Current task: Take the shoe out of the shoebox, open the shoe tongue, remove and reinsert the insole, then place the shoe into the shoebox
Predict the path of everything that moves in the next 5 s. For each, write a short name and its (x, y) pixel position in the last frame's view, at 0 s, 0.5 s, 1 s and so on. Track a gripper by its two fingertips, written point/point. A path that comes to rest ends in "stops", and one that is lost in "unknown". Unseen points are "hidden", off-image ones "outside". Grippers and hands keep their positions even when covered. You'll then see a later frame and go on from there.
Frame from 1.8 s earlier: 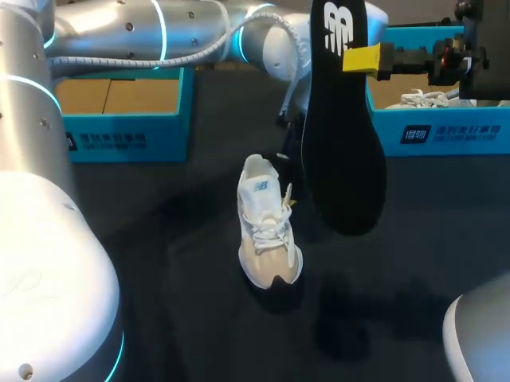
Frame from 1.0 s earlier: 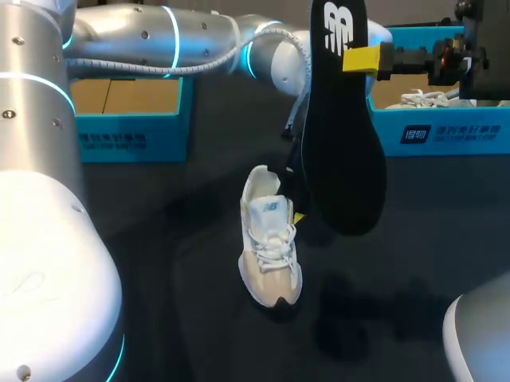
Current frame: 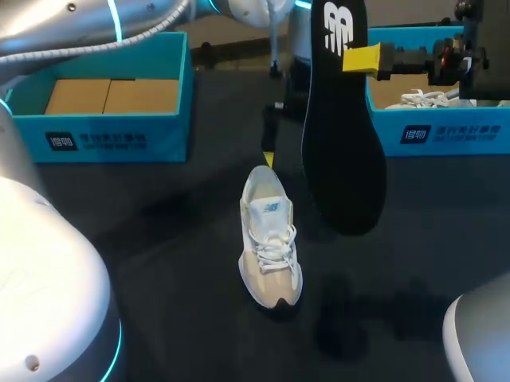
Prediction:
black and blue insole: (342, 117) (364, 103) (386, 88) (393, 81) (390, 78) (377, 74) (353, 70) (342, 68) (334, 75) (307, 87) (286, 85)
robot's left gripper: (316, 167)/(272, 166) (319, 135)/(271, 139) (309, 110)/(258, 120) (302, 96)/(251, 114) (301, 86)/(254, 110) (295, 74)/(253, 104) (283, 65)/(250, 101) (269, 57)/(244, 98) (265, 51)/(248, 95) (270, 51)/(260, 94) (283, 55)/(275, 95)
robot's right gripper: (344, 63)/(344, 63) (356, 51)/(357, 52) (390, 25)/(390, 26) (403, 16)/(403, 17) (402, 14)/(402, 15) (381, 11)/(381, 12) (353, 14)/(354, 15) (340, 15)/(341, 16) (337, 22)/(337, 23) (306, 45)/(306, 46) (283, 42)/(283, 43)

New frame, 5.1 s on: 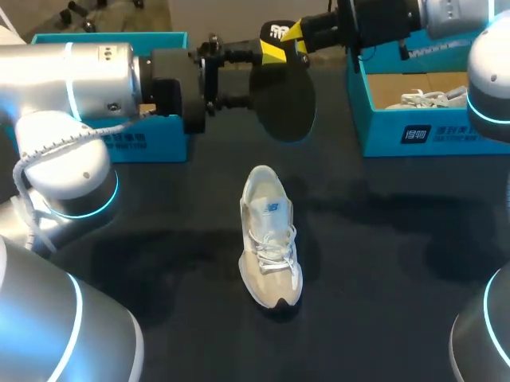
black and blue insole: (282, 84) (281, 82) (277, 82) (272, 83) (269, 83) (267, 83) (261, 85) (253, 78) (254, 70) (252, 68) (253, 79)
robot's left gripper: (285, 58)/(278, 92) (283, 67)/(280, 83) (281, 79)/(281, 82) (274, 79)/(274, 82) (268, 78)/(268, 81) (267, 77)/(267, 80) (263, 78)/(263, 82) (255, 73)/(256, 77) (253, 68)/(253, 72) (252, 64)/(252, 67) (253, 73)/(253, 74)
robot's right gripper: (282, 41)/(282, 42) (282, 43)/(282, 44) (281, 42)/(283, 47) (295, 30)/(306, 70) (328, 33)/(335, 80) (343, 37)/(347, 81) (358, 43)/(359, 88) (372, 47)/(372, 91) stops

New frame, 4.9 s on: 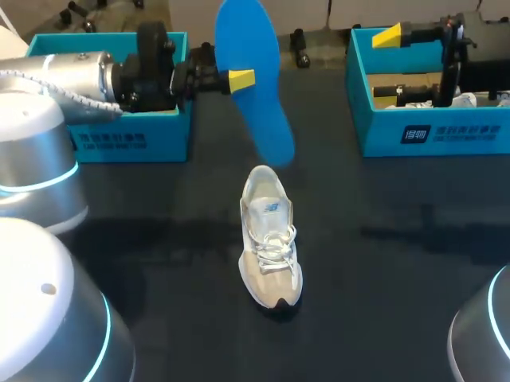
black and blue insole: (253, 78) (252, 85) (256, 93) (260, 102) (264, 110) (272, 112) stops
robot's left gripper: (254, 73)/(254, 75) (251, 73)/(250, 72) (252, 71)/(251, 69) (253, 73)/(252, 71) (260, 88)/(259, 85) (268, 89)/(268, 87) stops
robot's right gripper: (372, 47)/(372, 91) (372, 47)/(372, 91) (372, 47)/(372, 91) (372, 47)/(372, 91) (362, 53)/(367, 94) (335, 41)/(357, 77) (318, 31)/(354, 60) (290, 34)/(339, 49) (280, 41)/(336, 48) (265, 56)/(323, 55) (250, 64)/(307, 60)

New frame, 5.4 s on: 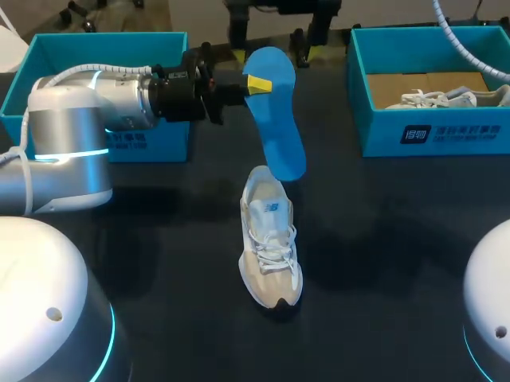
black and blue insole: (275, 113) (275, 113) (275, 113) (275, 113) (275, 113) (275, 113) (275, 113) (275, 113) (270, 102) (264, 87) (260, 77)
robot's left gripper: (271, 89)/(271, 87) (271, 89)/(271, 87) (271, 89)/(271, 87) (271, 89)/(271, 87) (271, 89)/(271, 87) (272, 89)/(271, 87) (271, 89)/(271, 87) (271, 89)/(271, 87) (268, 87)/(268, 86) (261, 81)/(261, 80) (261, 71)/(261, 72)
robot's right gripper: (244, 62)/(302, 59) (257, 61)/(314, 63) (284, 56)/(337, 66) (295, 43)/(342, 62) (313, 43)/(347, 69) (331, 47)/(354, 79) (337, 65)/(348, 99) (337, 74)/(343, 108) stops

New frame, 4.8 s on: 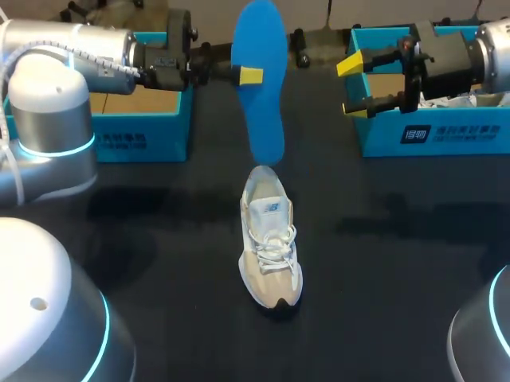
black and blue insole: (261, 79) (259, 74) (257, 71) (253, 80) (248, 94) (248, 92) (260, 91) (276, 89) (287, 88) (289, 90) (292, 87)
robot's left gripper: (262, 74)/(262, 75) (257, 76)/(258, 78) (258, 77)/(257, 80) (252, 82)/(252, 85) (247, 92)/(247, 95) (247, 93)/(247, 95) (259, 93)/(259, 95) (275, 90)/(275, 92) (287, 90)/(287, 92) (289, 91)/(289, 94) (287, 85)/(287, 102)
robot's right gripper: (338, 74)/(343, 108) (338, 74)/(343, 108) (338, 74)/(344, 108) (338, 74)/(343, 108) (338, 74)/(343, 108) (332, 76)/(337, 110) (306, 85)/(313, 118) (293, 98)/(298, 118) (287, 104)/(290, 116) (287, 108)/(288, 110) (290, 106)/(290, 108)

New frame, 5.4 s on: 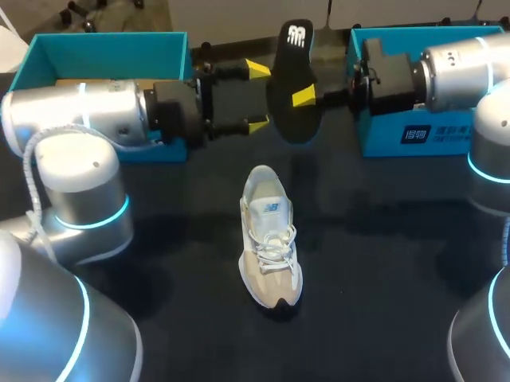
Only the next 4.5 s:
black and blue insole: (294, 85) (292, 75) (288, 68) (287, 70) (278, 70) (272, 82) (266, 104) (263, 114) (265, 112) (263, 118)
robot's left gripper: (269, 74)/(268, 116) (238, 75)/(237, 123) (234, 79)/(233, 128) (236, 83)/(235, 132) (221, 101)/(216, 145) (216, 130)/(208, 168) (211, 148)/(205, 183) (205, 157)/(201, 191) (202, 164)/(198, 196) (206, 173)/(205, 202)
robot's right gripper: (293, 103)/(294, 104) (289, 100)/(289, 101) (285, 97)/(285, 97) (284, 99)/(284, 99) (276, 102)/(276, 102) (271, 113)/(271, 113) (265, 138)/(265, 137) (260, 146)/(260, 146) (263, 146)/(263, 146) (263, 152)/(264, 151)

